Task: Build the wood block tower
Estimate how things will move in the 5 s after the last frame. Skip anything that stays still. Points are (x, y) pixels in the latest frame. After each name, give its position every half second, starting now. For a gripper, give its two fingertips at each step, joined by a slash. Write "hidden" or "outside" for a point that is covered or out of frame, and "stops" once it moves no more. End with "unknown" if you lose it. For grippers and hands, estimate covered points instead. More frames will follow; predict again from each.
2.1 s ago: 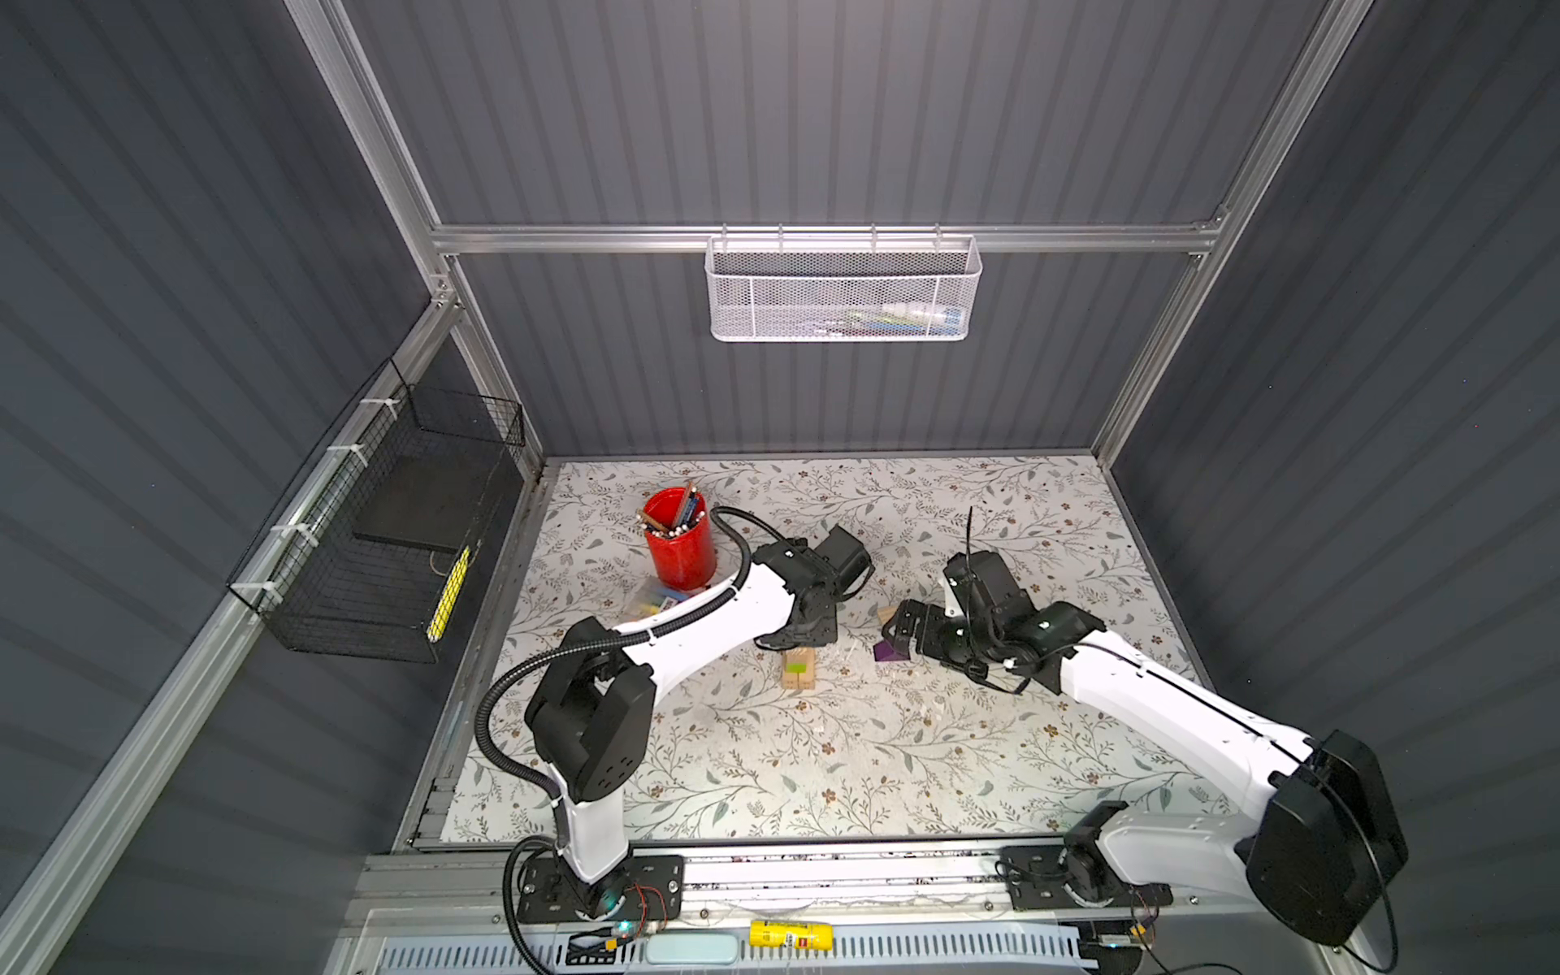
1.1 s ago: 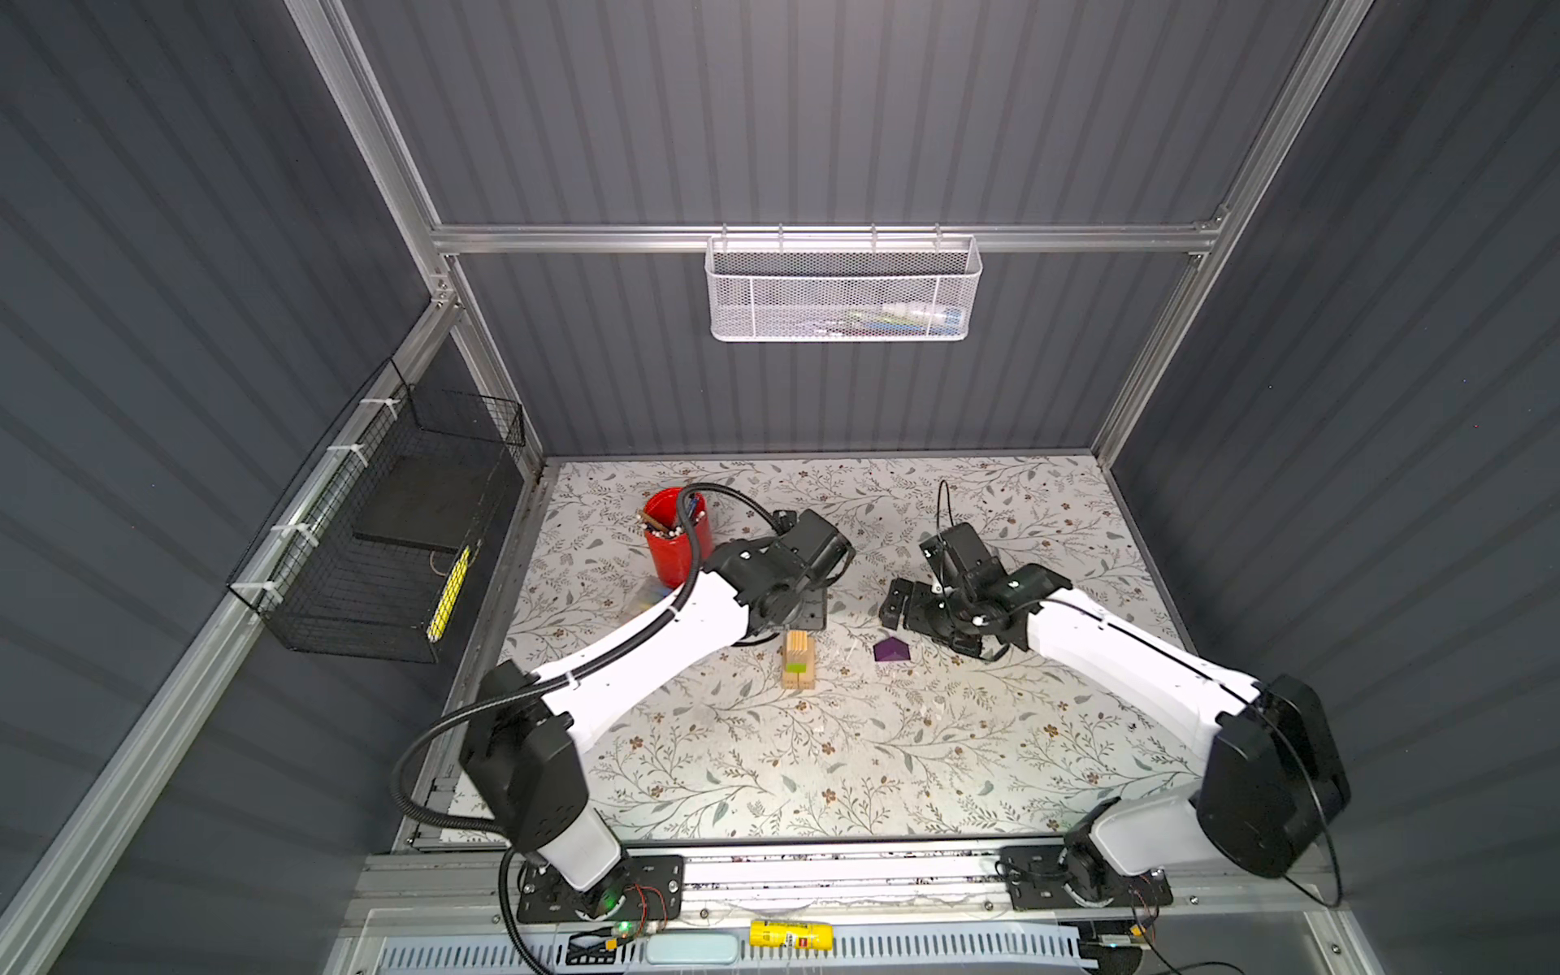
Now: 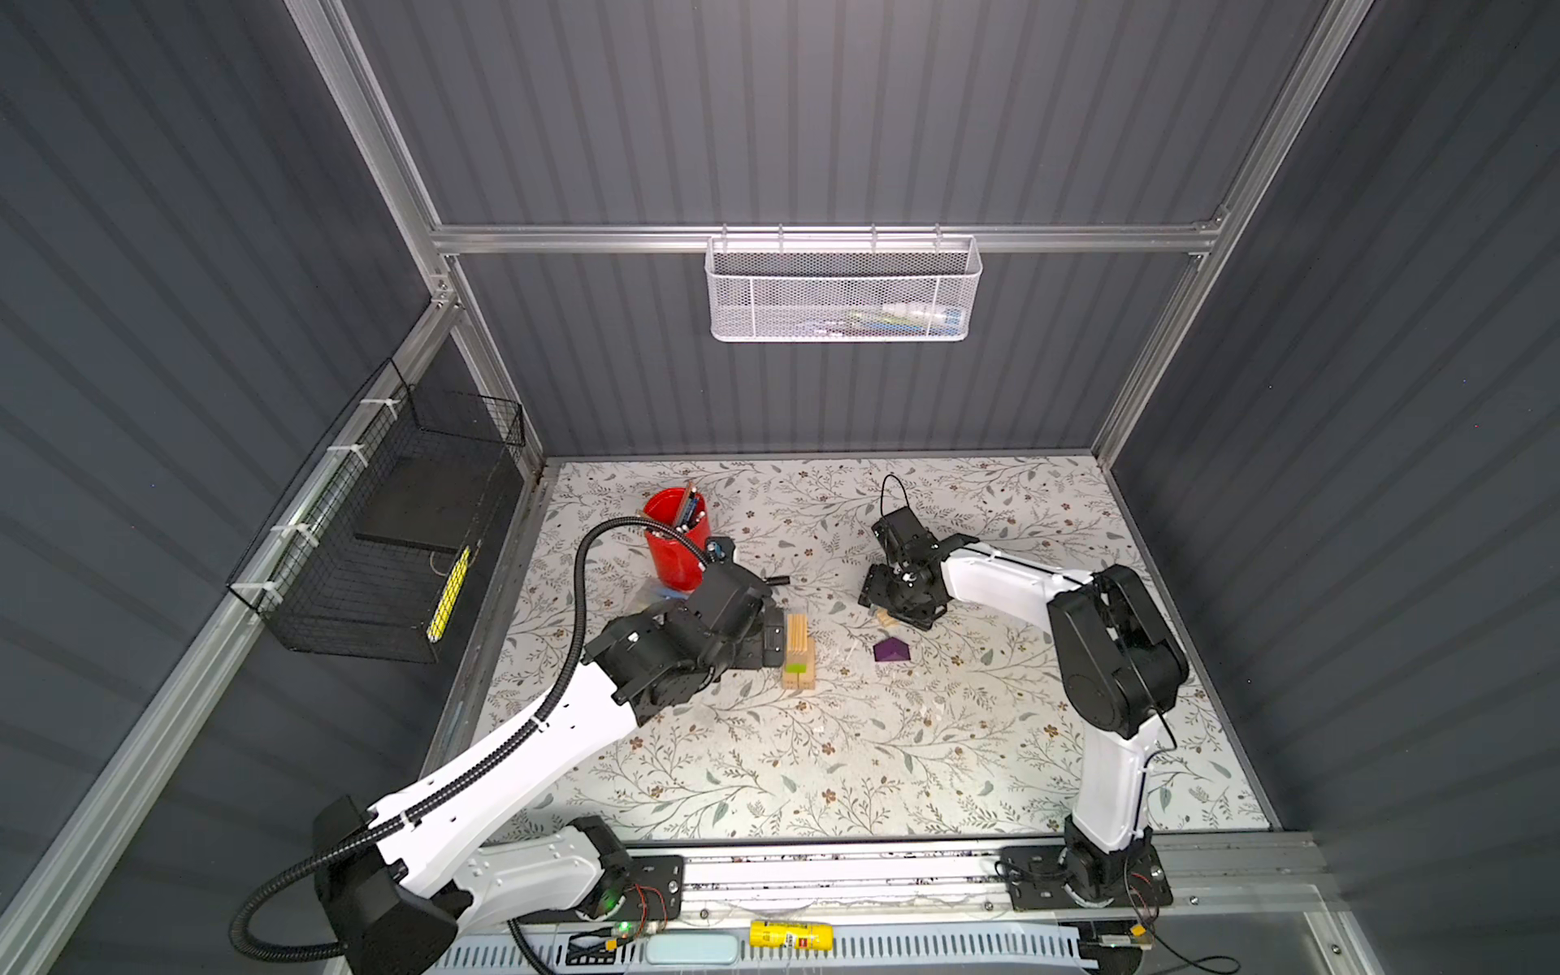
robot's left gripper: (706, 623)/(776, 624) (707, 625)/(777, 626) (709, 628)/(778, 628) (707, 627)/(776, 626) (695, 627)/(765, 624) (652, 658)/(724, 646) (633, 673)/(706, 656) stops
robot's right gripper: (864, 600)/(904, 616) (867, 605)/(898, 613) (871, 611)/(895, 613) (875, 611)/(892, 612) (875, 593)/(893, 595) (826, 629)/(846, 631) (787, 631)/(807, 632) stops

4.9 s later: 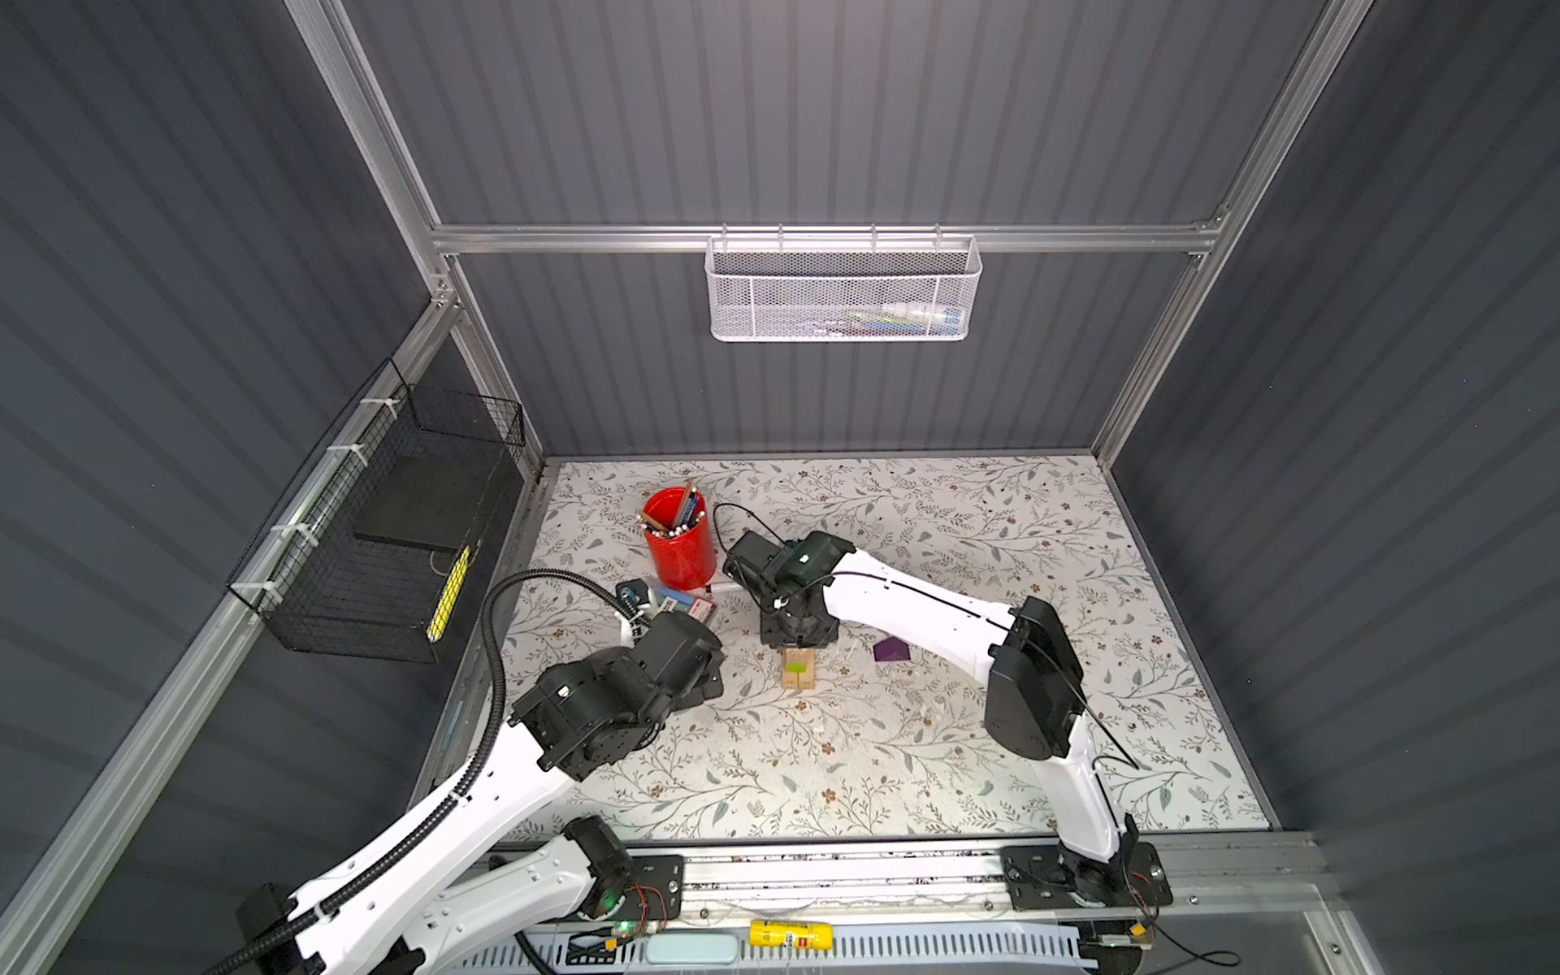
robot's left gripper: (633, 672)/(706, 655) (633, 673)/(706, 655) (635, 672)/(707, 655) (635, 672)/(708, 655) (635, 672)/(708, 655) (657, 652)/(729, 642) (692, 630)/(762, 627) (707, 620)/(776, 620) stops
robot's right gripper: (783, 638)/(806, 638) (782, 639)/(807, 638) (782, 635)/(812, 635) (784, 631)/(813, 632) (776, 623)/(812, 624) (833, 603)/(889, 605) (904, 664)/(962, 658) (894, 676)/(946, 664) (888, 647)/(932, 636) (887, 644)/(915, 639) (894, 642)/(911, 640)

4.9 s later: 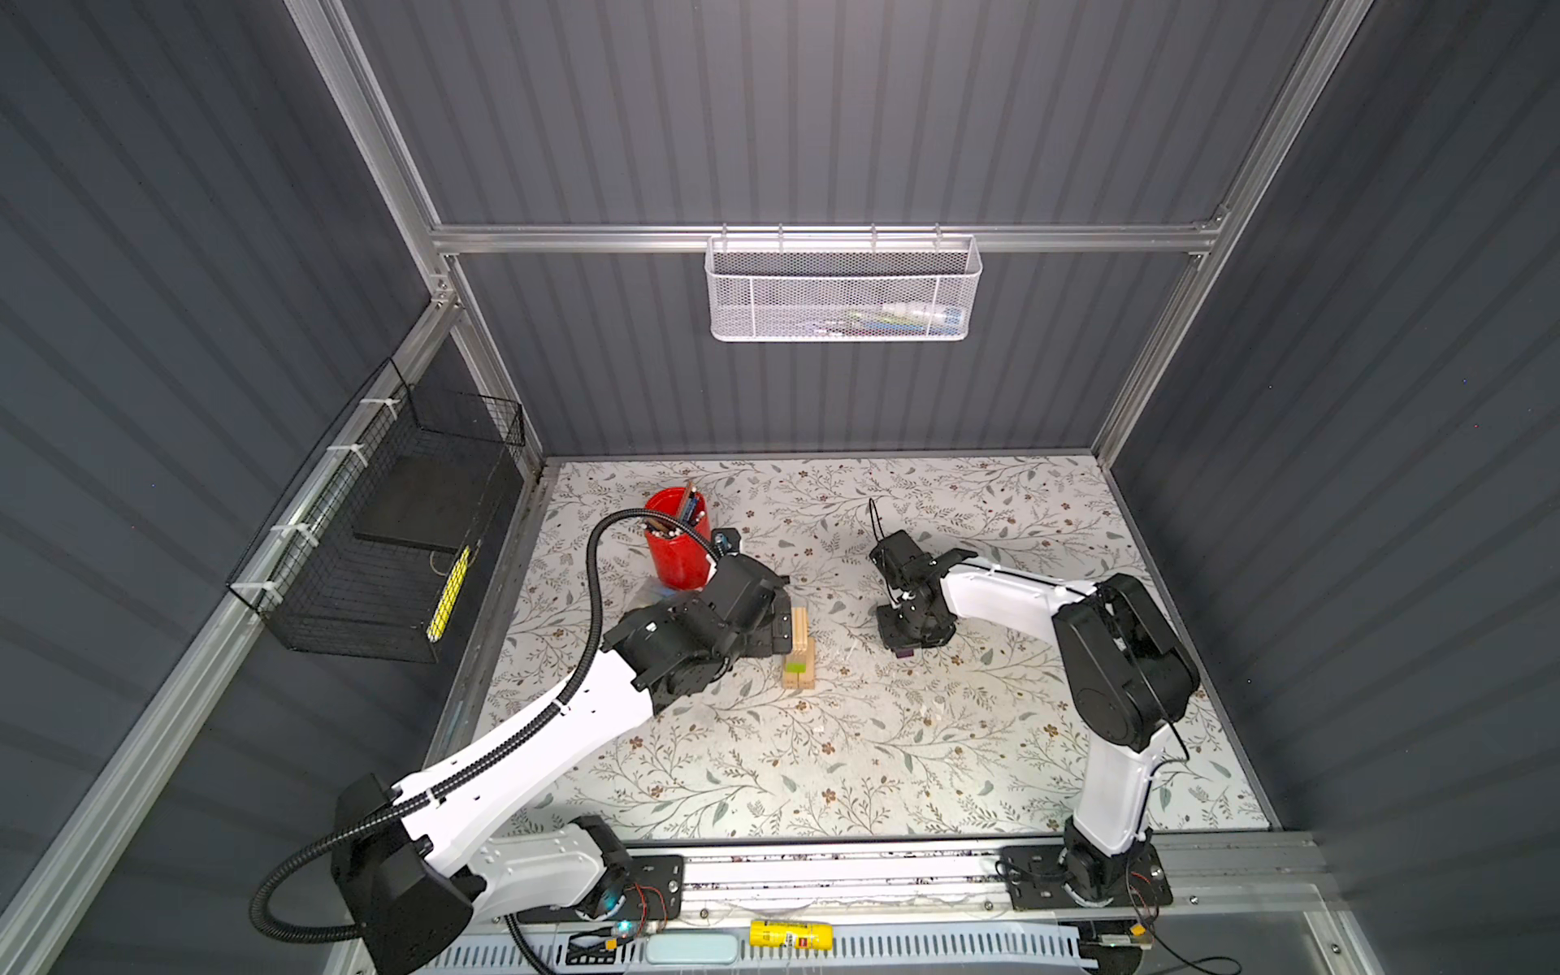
robot's left gripper: (713, 613)/(782, 612) (702, 616)/(772, 612) (663, 647)/(734, 636) (643, 665)/(714, 649) stops
robot's right gripper: (891, 643)/(908, 640) (886, 620)/(905, 621) (826, 616)/(847, 618) (793, 620)/(814, 621) (790, 623)/(810, 624) (785, 621)/(806, 621) stops

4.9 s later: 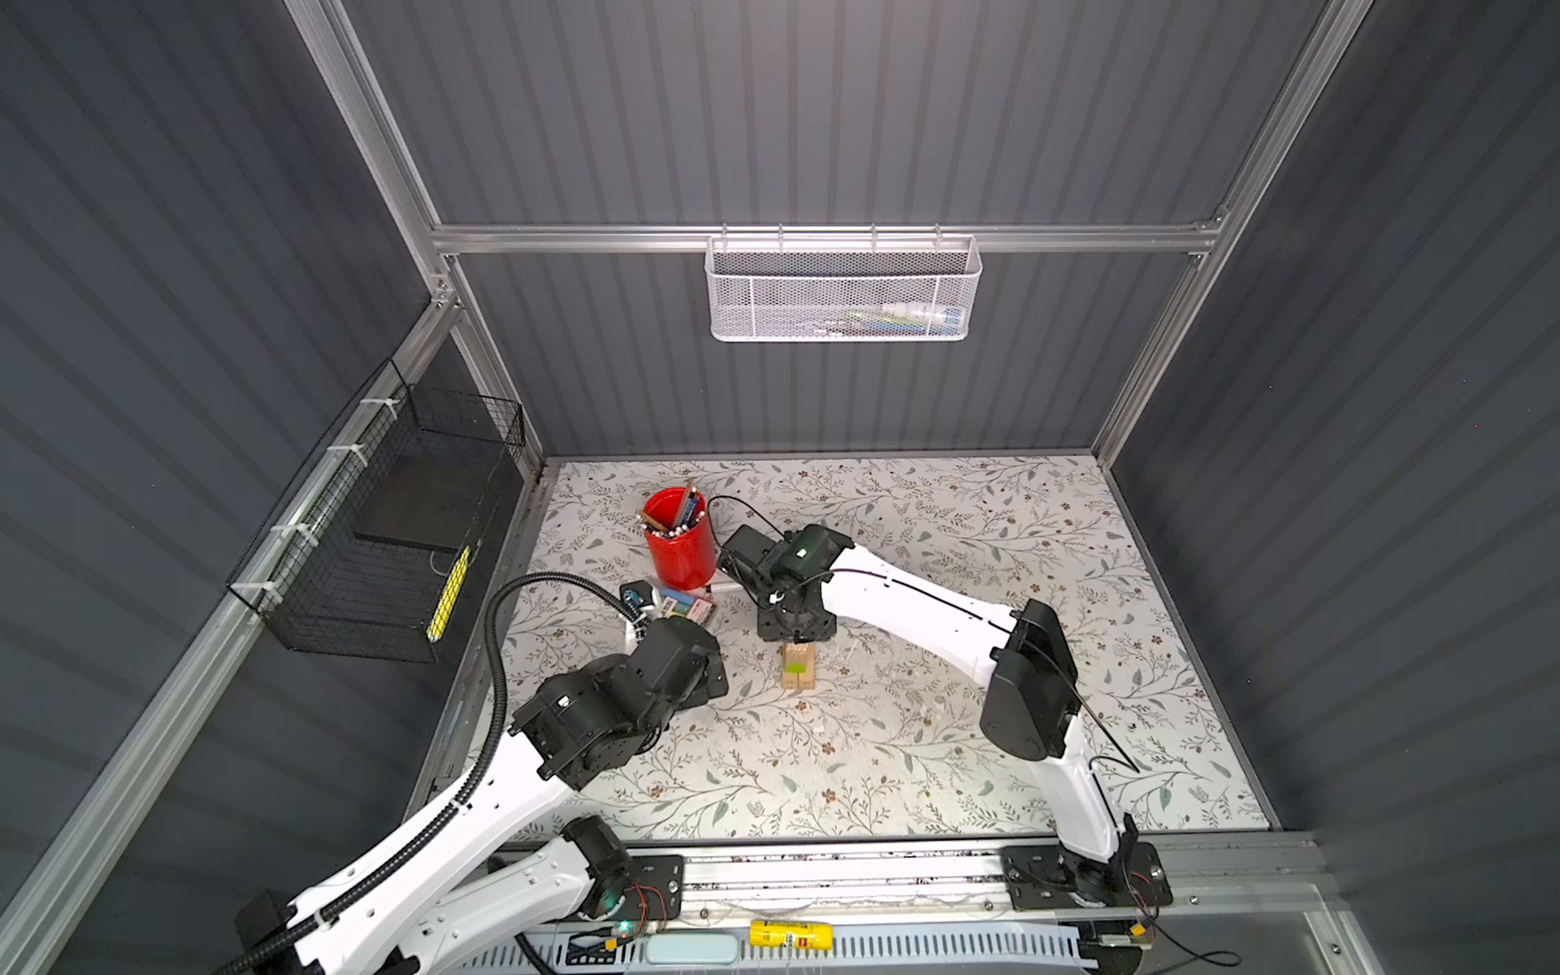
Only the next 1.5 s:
robot's left gripper: (641, 668)/(713, 652) (629, 648)/(703, 631) (552, 619)/(613, 590) (593, 578)/(653, 570)
robot's right gripper: (779, 629)/(810, 628) (803, 588)/(867, 589) (1034, 597)/(1102, 619) (1018, 579)/(1079, 588)

